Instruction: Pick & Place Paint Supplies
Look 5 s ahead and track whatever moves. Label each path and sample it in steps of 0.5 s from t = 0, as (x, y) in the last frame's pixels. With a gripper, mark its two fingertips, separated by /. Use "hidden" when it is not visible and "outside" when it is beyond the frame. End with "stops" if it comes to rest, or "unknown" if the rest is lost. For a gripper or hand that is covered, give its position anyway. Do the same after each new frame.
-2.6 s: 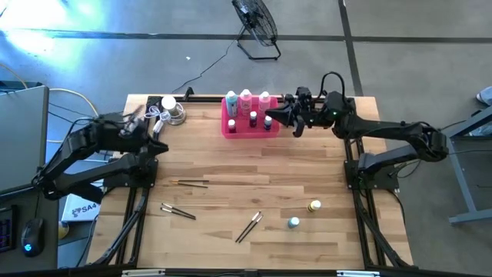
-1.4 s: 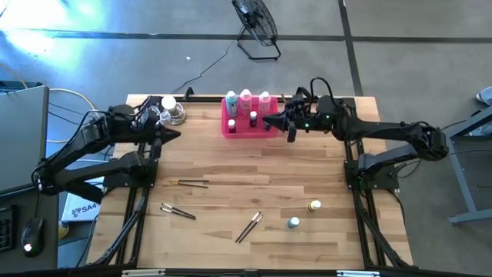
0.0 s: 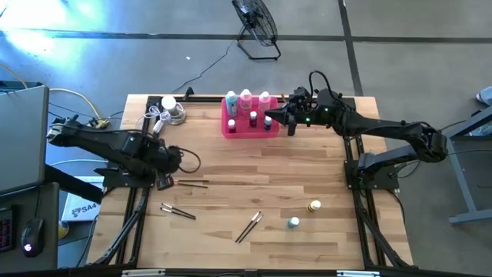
thin black paintbrush: (193, 181) (193, 181) (193, 181) (193, 181) (194, 180) (195, 178) (197, 176) hidden hidden hidden (169, 139)
long brown-handled paintbrush: (189, 185) (189, 185) (189, 185) (189, 185) (190, 187) (193, 193) (196, 198) stops
robot's left gripper: (171, 169)/(171, 169) (170, 180)/(170, 180) (173, 181)/(173, 181) (174, 179)/(174, 179) (182, 180)/(182, 180) (184, 187)/(184, 187) (203, 173)/(203, 173) (177, 151)/(177, 151) (174, 146)/(174, 146) (167, 139)/(167, 139) (167, 136)/(167, 136)
robot's right gripper: (266, 112)/(266, 112) (266, 115)/(266, 115) (266, 115)/(266, 115) (266, 116)/(266, 116) (266, 116)/(266, 116) (266, 122)/(266, 122) (266, 124)/(266, 124) (266, 125)/(266, 125) (266, 128)/(266, 128) (265, 125)/(265, 125) (266, 118)/(266, 118)

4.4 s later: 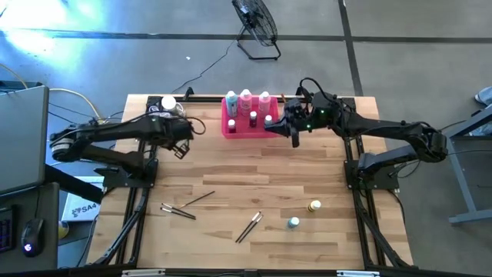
thin black paintbrush: hidden (169, 139) (169, 139) (170, 138) (170, 138) (171, 138) (181, 147) (190, 166) (192, 189) (191, 196) (191, 196)
robot's left gripper: (170, 140)/(170, 140) (167, 137)/(167, 137) (169, 133)/(169, 133) (169, 127)/(169, 127) (167, 133)/(167, 133) (168, 134)/(168, 134) (183, 141)/(183, 141) (202, 153)/(202, 153) (201, 172)/(201, 172) (197, 173)/(197, 173) (196, 178)/(196, 178)

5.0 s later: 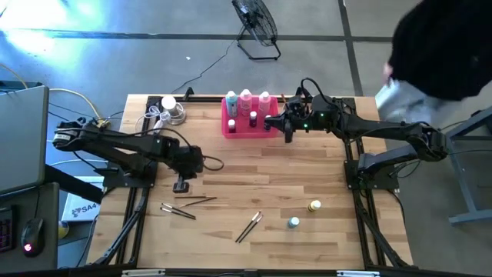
robot's left gripper: (196, 178)/(196, 178) (199, 180)/(199, 180) (219, 179)/(219, 179) (228, 165)/(228, 165) (219, 175)/(219, 175) (211, 189)/(211, 189) (210, 191)/(210, 191) (209, 191)/(208, 195) stops
robot's right gripper: (265, 120)/(265, 120) (263, 123)/(263, 123) (263, 143)/(263, 143) (266, 156)/(266, 156) (270, 144)/(270, 144) stops

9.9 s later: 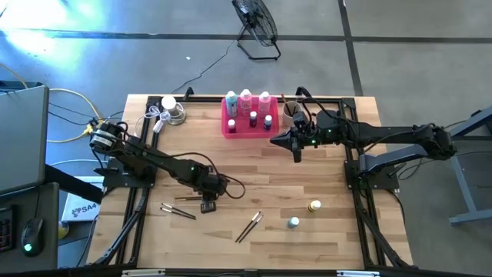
thin black paintbrush: (191, 197) (191, 196) (191, 195) (192, 194) (192, 194) (192, 193) (192, 194) (192, 195) (191, 193) (194, 181) (205, 154)
robot's left gripper: (215, 192)/(215, 197) (217, 195)/(217, 200) (215, 195)/(216, 199) (215, 194)/(215, 199) (212, 192)/(212, 197) (213, 192)/(213, 197) (214, 191)/(215, 196) (217, 193)/(217, 193) (215, 193)/(215, 193) (216, 175)/(216, 175) (223, 147)/(223, 147)

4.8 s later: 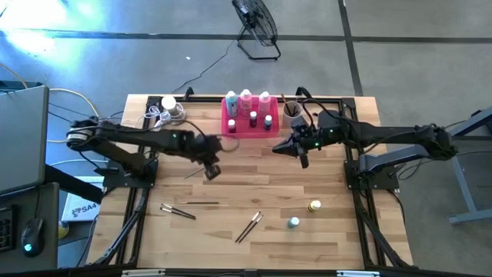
thin black paintbrush: (198, 171) (216, 128) (224, 106) (237, 113) (253, 121) (259, 125) (262, 127) stops
robot's left gripper: (219, 160)/(219, 160) (235, 117)/(235, 117) (226, 90)/(226, 90) (243, 99)/(243, 99) (265, 108)/(265, 108) (272, 112)/(272, 112) (272, 112)/(272, 112) (273, 113)/(273, 113) (273, 113)/(273, 113) (272, 106)/(273, 115) (246, 95)/(250, 105)
robot's right gripper: (273, 149)/(273, 149) (278, 144)/(278, 144) (279, 127)/(279, 127) (272, 119)/(271, 112) (267, 122)/(268, 112) (266, 125)/(266, 115) (266, 123)/(266, 118) (266, 120)/(266, 120) stops

